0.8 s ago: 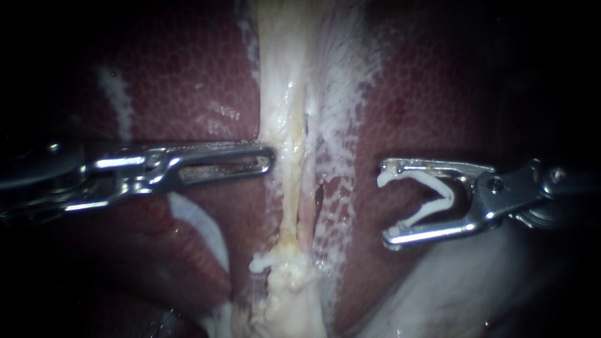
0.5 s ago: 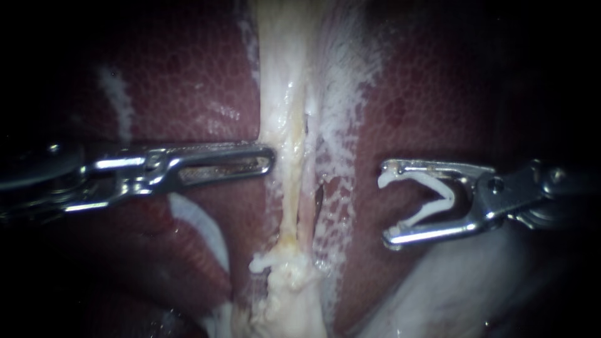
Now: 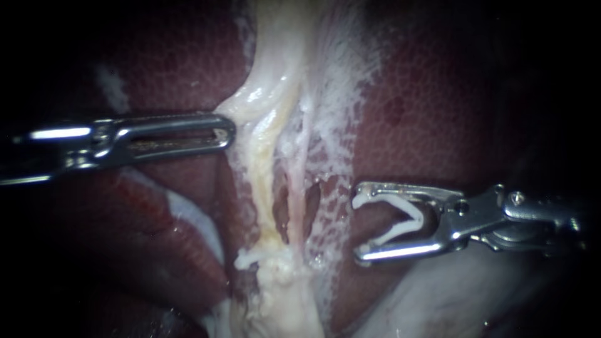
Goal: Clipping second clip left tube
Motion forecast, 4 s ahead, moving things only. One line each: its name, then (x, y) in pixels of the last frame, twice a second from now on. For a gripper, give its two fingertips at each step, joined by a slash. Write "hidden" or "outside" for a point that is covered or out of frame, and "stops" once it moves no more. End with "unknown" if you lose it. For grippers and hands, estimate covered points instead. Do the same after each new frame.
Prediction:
white surgical clip: (389, 221) (350, 232) (324, 237) (301, 244) (281, 253) (261, 263) (251, 259) (248, 253) (250, 249)
left gripper: (232, 125)/(234, 133) (224, 137)/(226, 145) (226, 142)/(229, 149) stops
right gripper: (356, 188)/(356, 260) (321, 200)/(311, 264) (297, 209)/(289, 270) (274, 218)/(269, 277) (253, 229)/(250, 285) (232, 239)/(231, 293) (219, 245)/(220, 279) (214, 247)/(216, 263) (217, 245)/(218, 256)

